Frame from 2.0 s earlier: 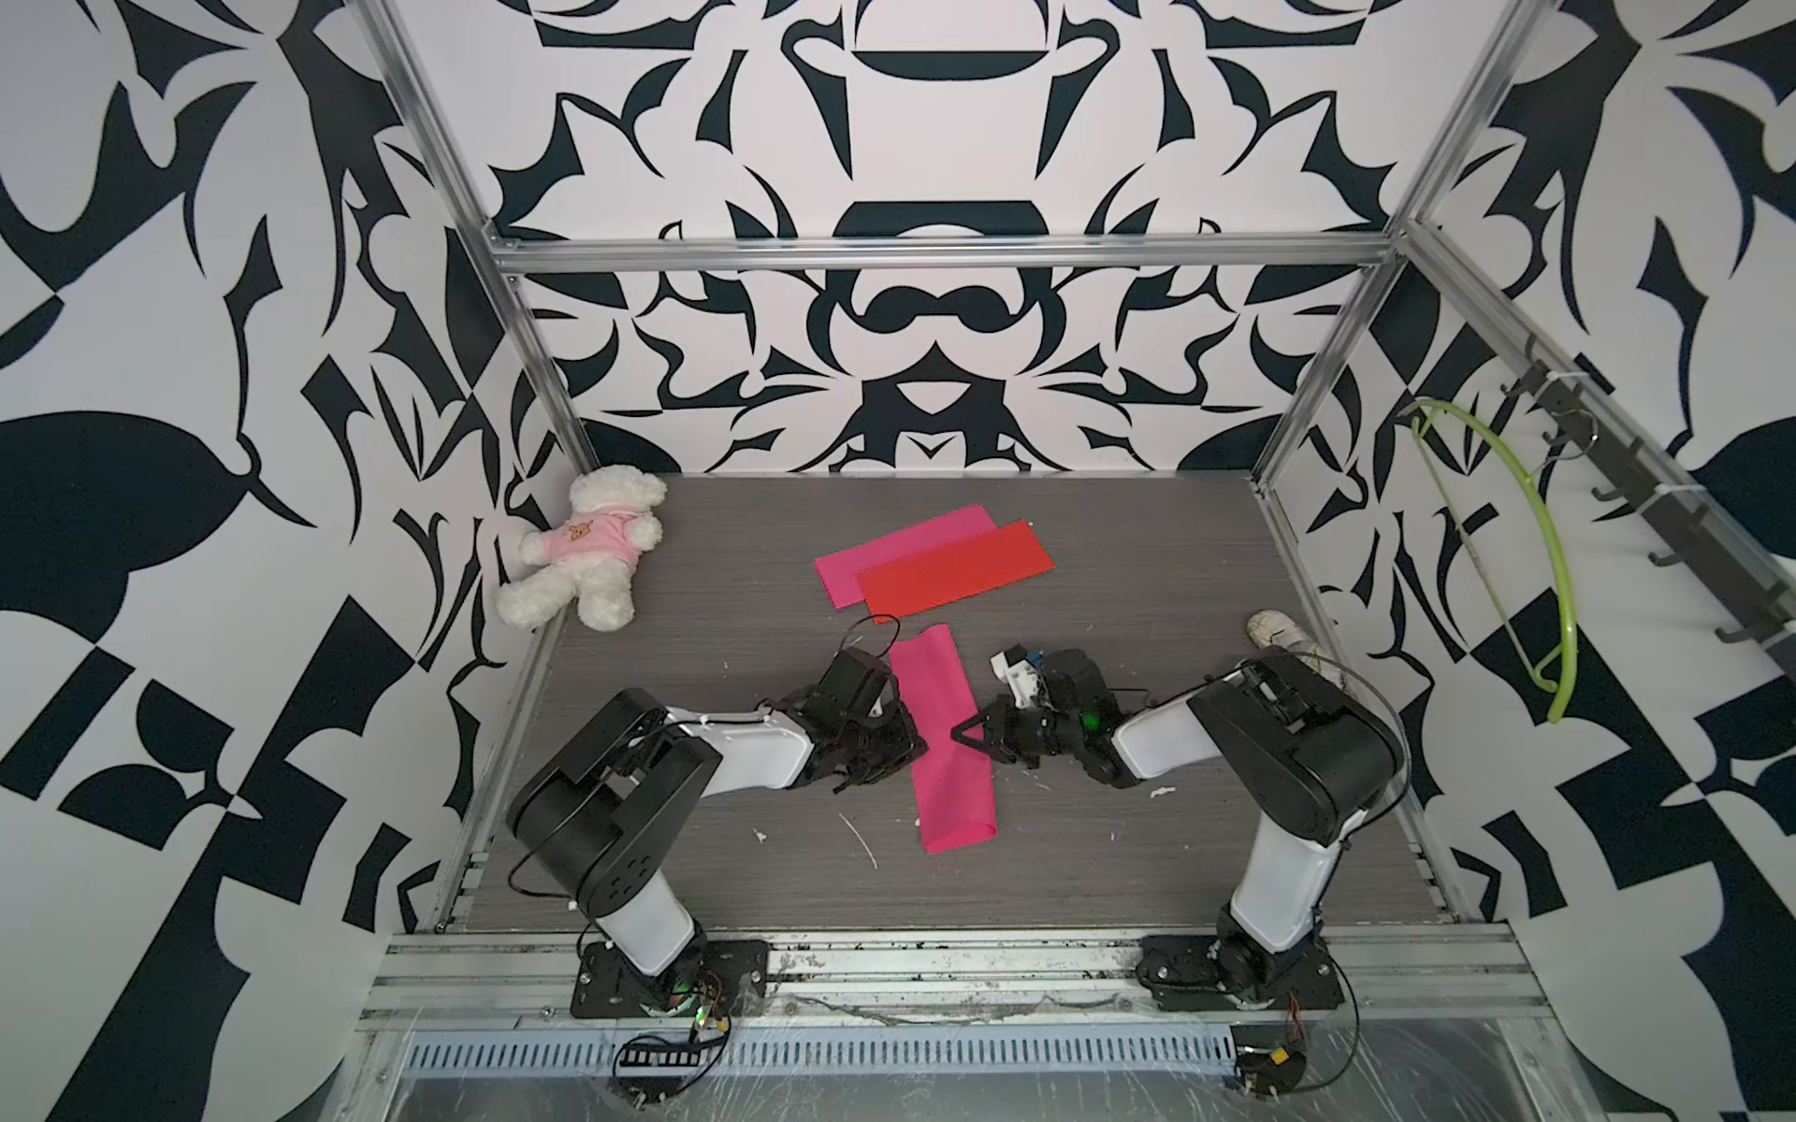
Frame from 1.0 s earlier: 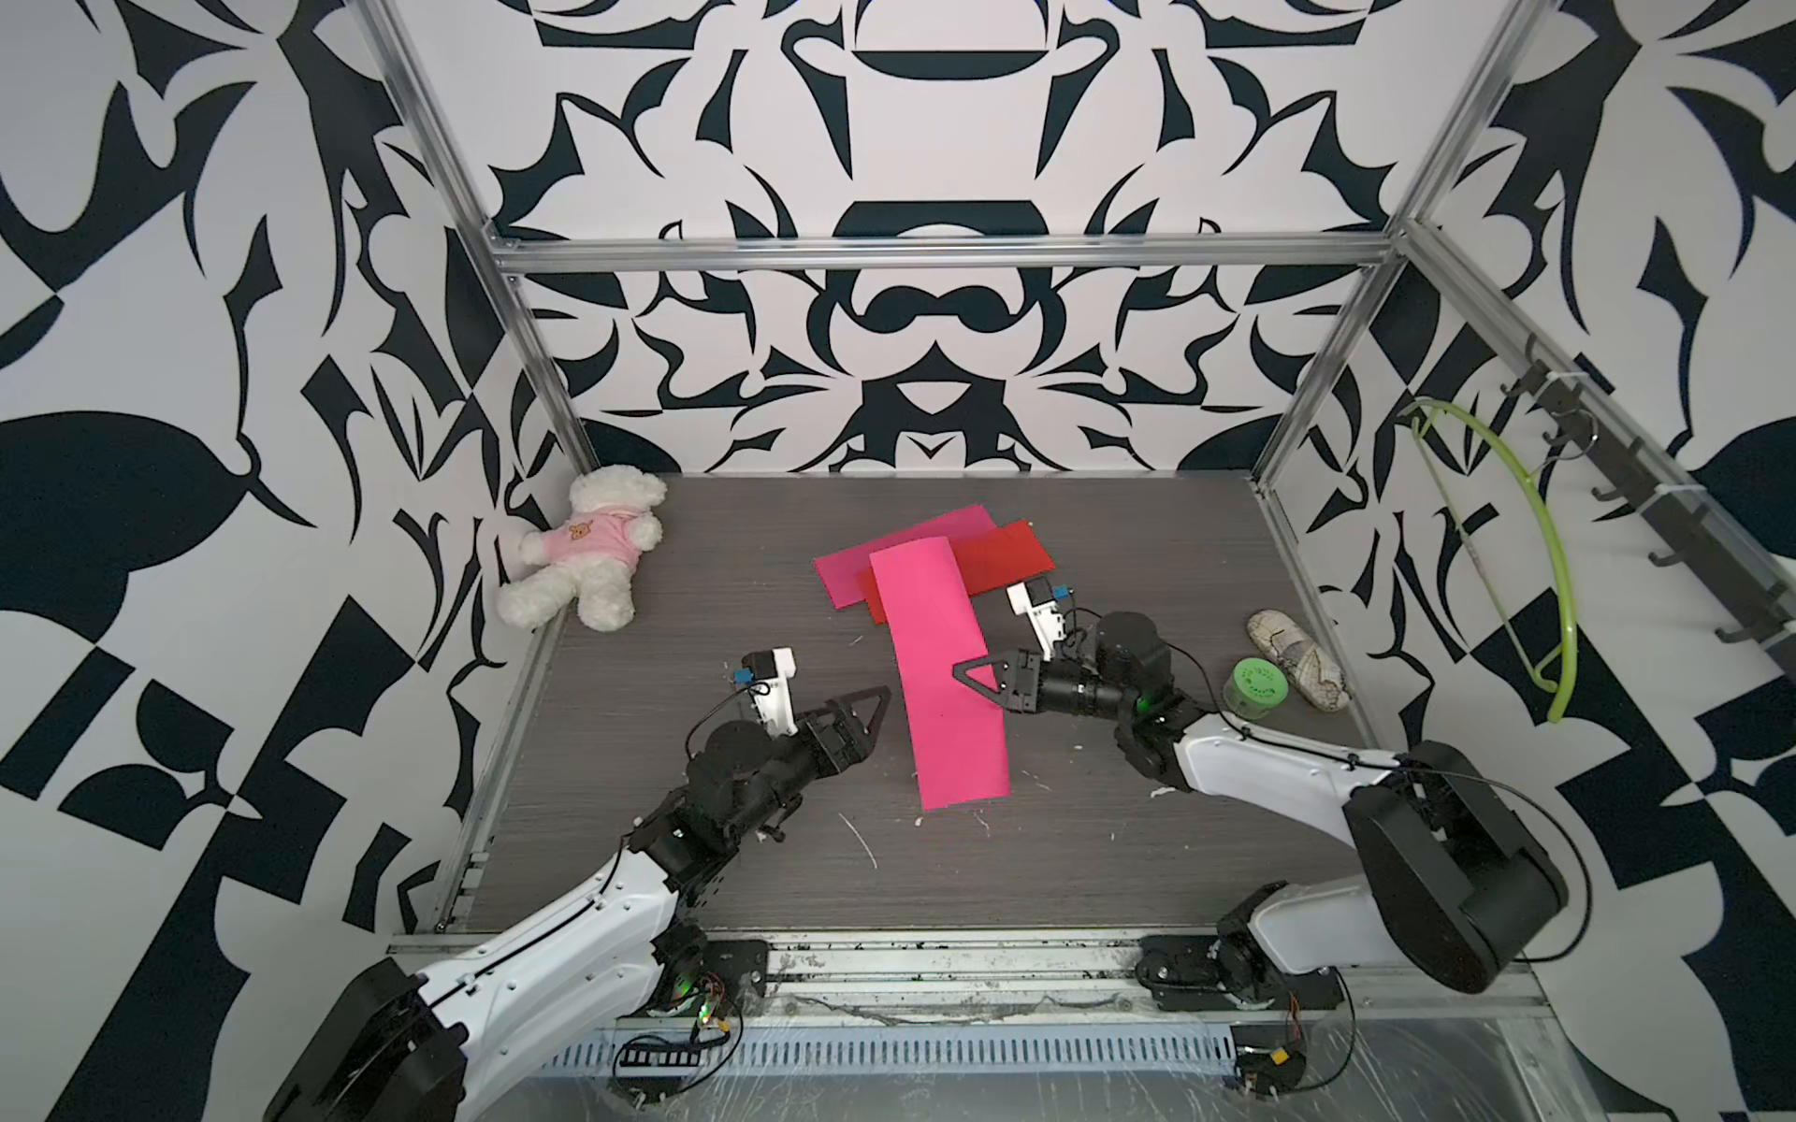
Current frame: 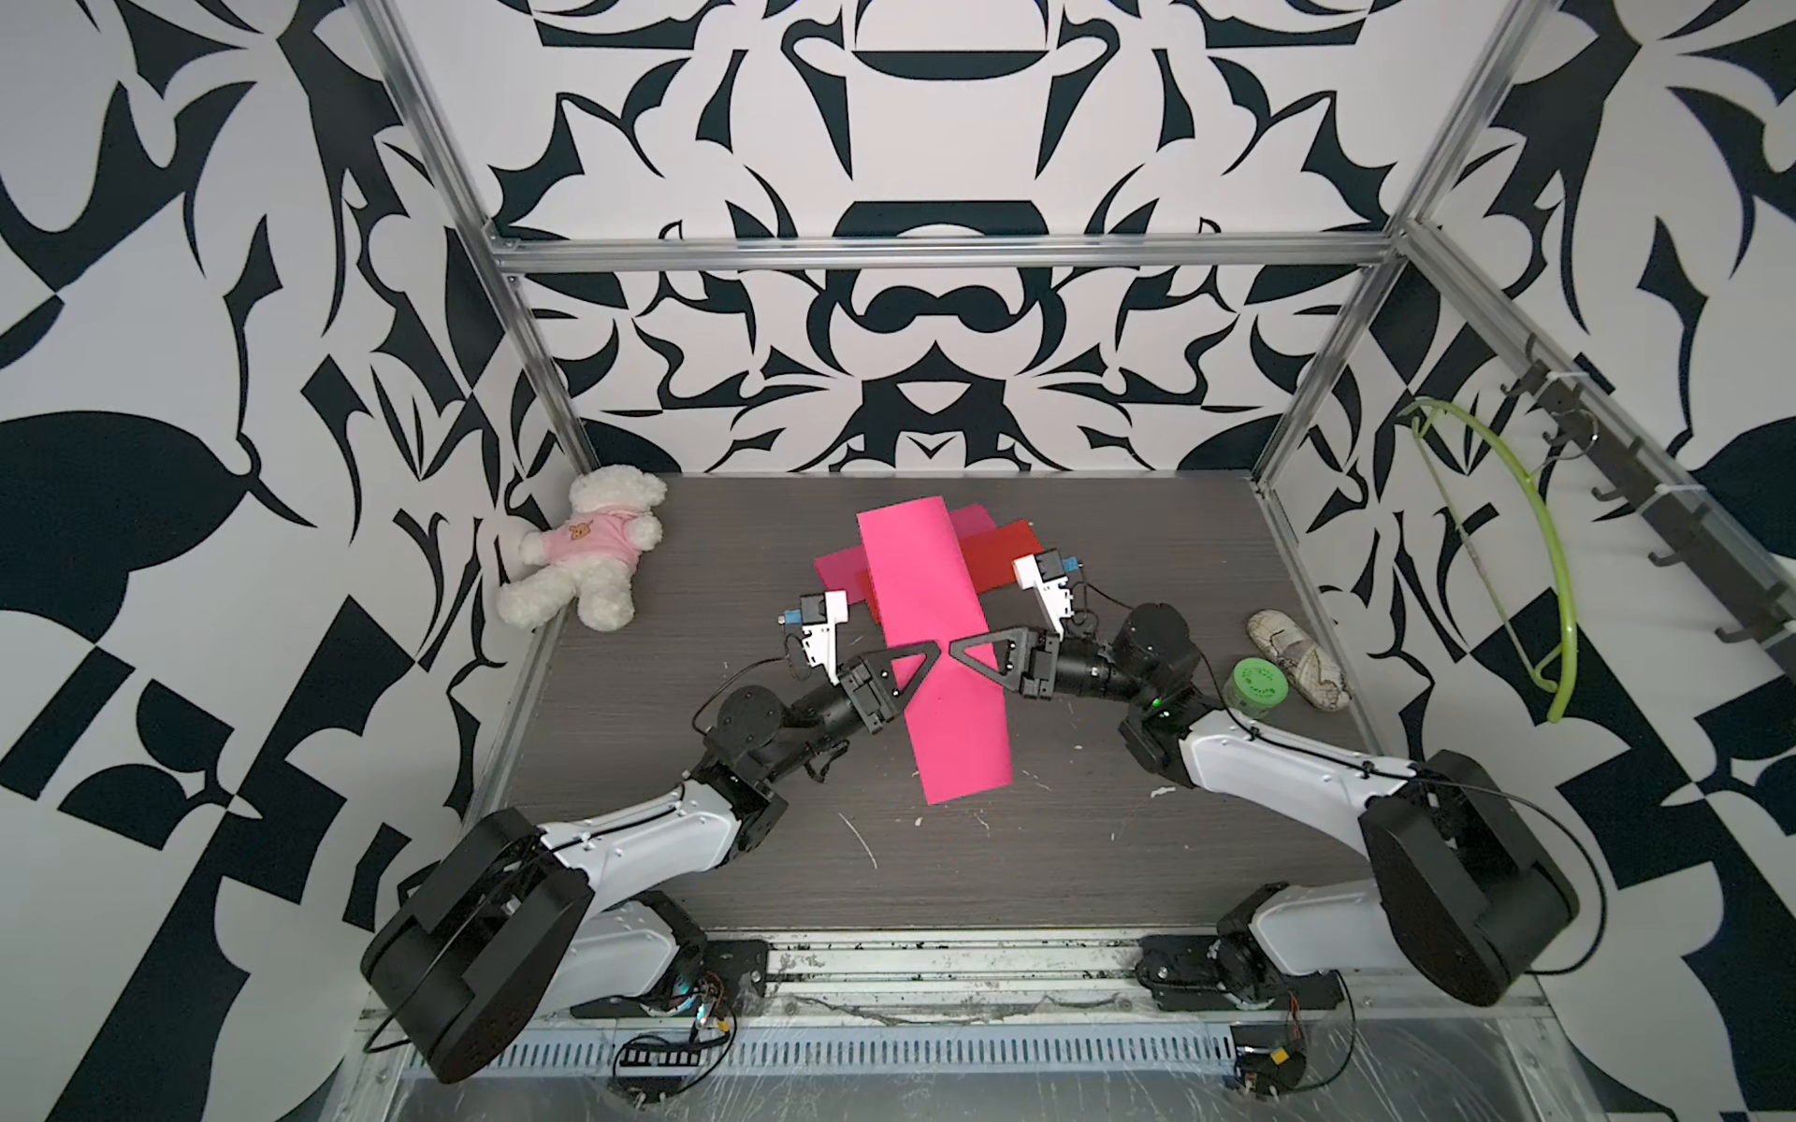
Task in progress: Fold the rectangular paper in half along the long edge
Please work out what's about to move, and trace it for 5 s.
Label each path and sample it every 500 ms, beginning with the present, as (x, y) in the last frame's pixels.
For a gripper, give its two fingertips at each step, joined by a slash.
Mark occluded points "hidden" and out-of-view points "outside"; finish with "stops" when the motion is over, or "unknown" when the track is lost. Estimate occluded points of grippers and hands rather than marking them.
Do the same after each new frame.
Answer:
pink folded paper: (934, 651) (936, 652) (939, 653) (940, 651) (942, 653) (943, 654) (941, 655) (942, 653) (940, 626) (929, 599) (922, 582)
left gripper: (937, 645)/(934, 656) (939, 647)/(936, 657) (942, 650)/(939, 659) (941, 649)/(938, 657) (942, 648)/(939, 658) (945, 650)/(942, 659) (944, 652)/(941, 661) (943, 650)/(940, 659) (941, 624)/(938, 633) (930, 597)/(929, 605) (920, 579)/(922, 587)
right gripper: (948, 645)/(951, 654) (952, 639)/(955, 647) (959, 628)/(961, 636) (960, 596)/(960, 605) (958, 557)/(958, 566) (960, 526)/(960, 535) (961, 511)/(961, 519) (965, 533)/(965, 541) (973, 582)/(973, 590) (982, 605)/(982, 613) (982, 608)/(982, 616)

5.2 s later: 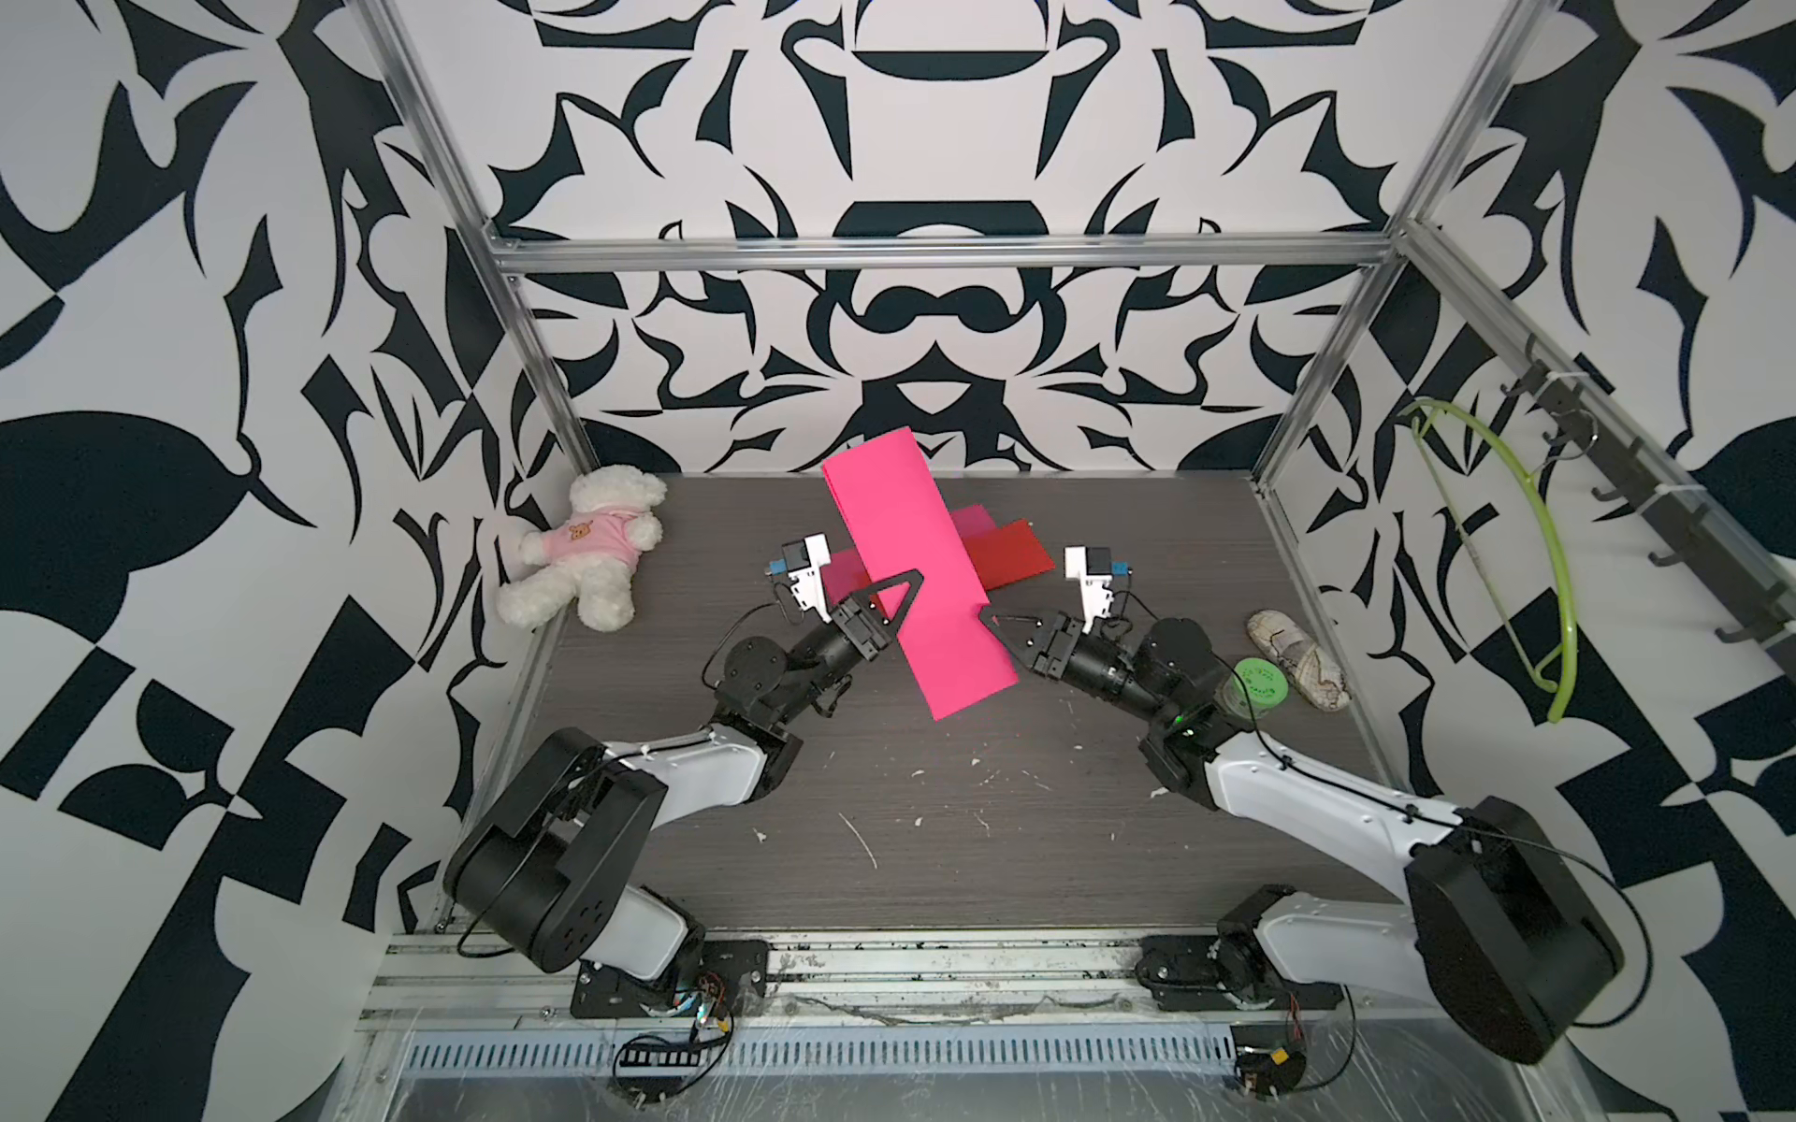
pink folded paper: (920, 575) (901, 542) (890, 532) (913, 567) (952, 651) (954, 721) (954, 737) (954, 741) (949, 735) stops
left gripper: (918, 572)/(920, 581) (901, 539)/(904, 548) (890, 531)/(892, 539) (911, 561)/(913, 569) (954, 642)/(953, 652) (965, 696)/(959, 713) (965, 684)/(955, 717) (909, 677)/(909, 718) (892, 685)/(896, 724) (888, 697)/(893, 732) (922, 749)/(917, 767)
right gripper: (979, 609)/(979, 617) (985, 607)/(985, 615) (989, 614)/(988, 626) (1003, 629)/(1006, 655) (998, 644)/(1024, 687) (1006, 659)/(1034, 705) (1014, 699)/(1040, 739) (996, 767)/(1016, 798) (960, 789)/(983, 815) (922, 797)/(949, 820) (949, 744)/(969, 766)

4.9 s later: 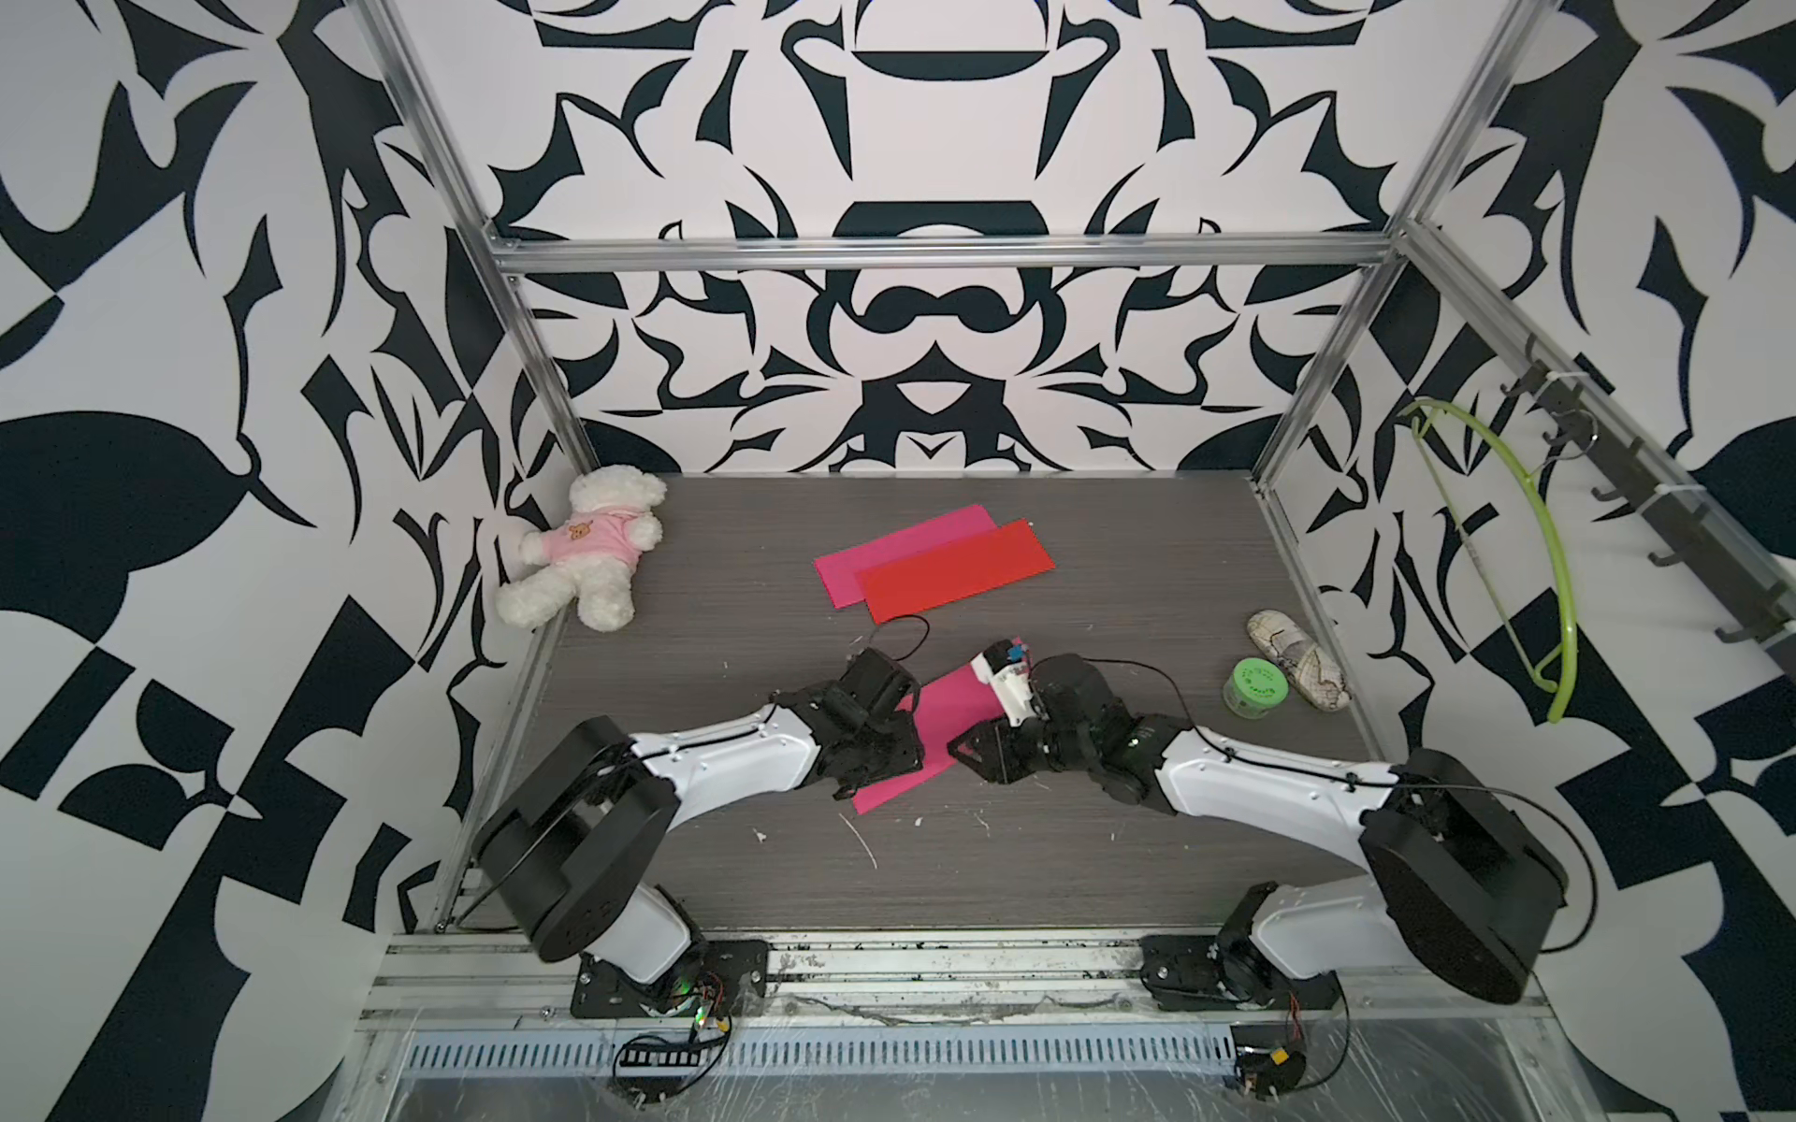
right gripper: (948, 743)/(968, 766) (953, 748)/(970, 766) (955, 755)/(968, 769) (976, 741)/(988, 755) (1021, 726)/(1033, 741) (1058, 701)/(1069, 715) (1067, 693)/(1076, 711) (979, 694)/(988, 731) stops

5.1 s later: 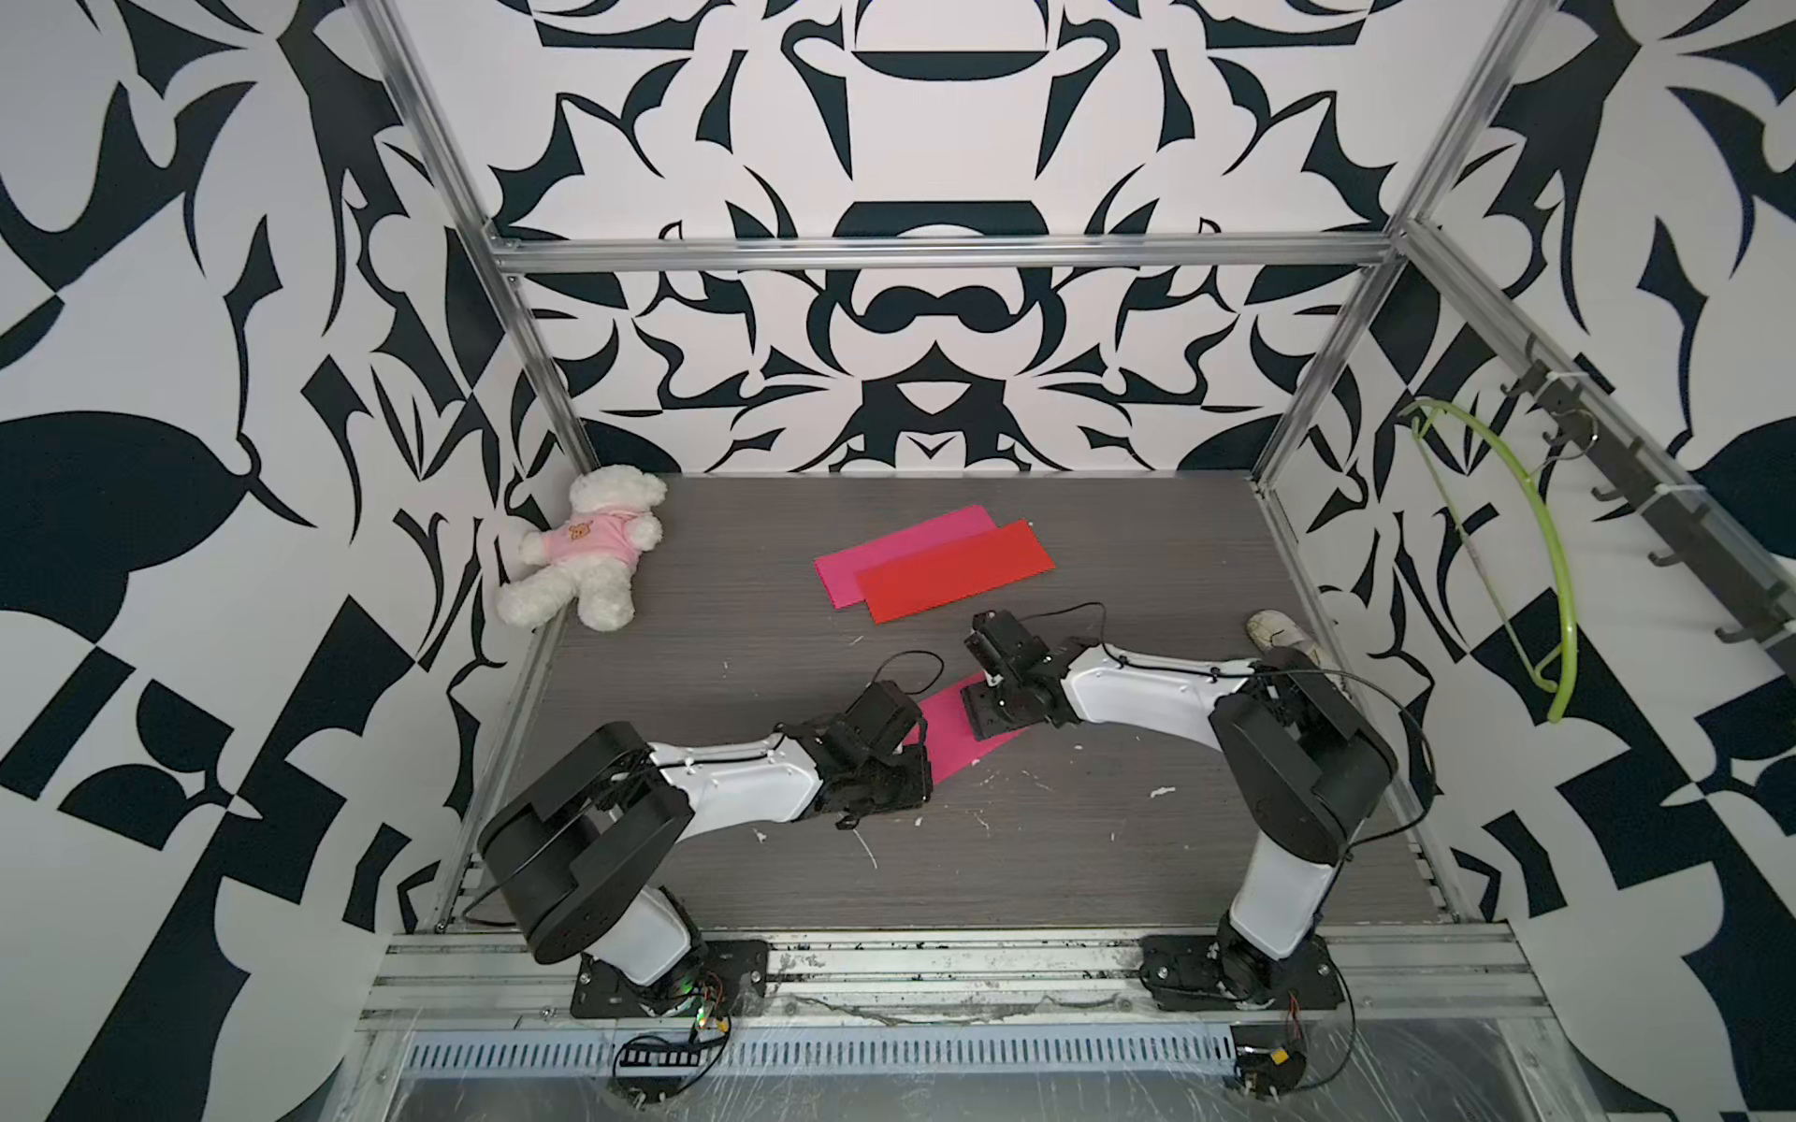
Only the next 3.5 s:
left gripper: (929, 780)/(923, 802) (898, 793)/(888, 815) (872, 797)/(860, 820) (846, 752)/(841, 781) (819, 672)/(825, 712) (749, 656)/(755, 701) (741, 645)/(744, 690) (746, 637)/(749, 682)
right gripper: (965, 698)/(976, 738) (965, 698)/(976, 738) (967, 693)/(978, 733) (991, 666)/(999, 707) (1028, 625)/(1032, 669) (1134, 640)/(1131, 682) stops

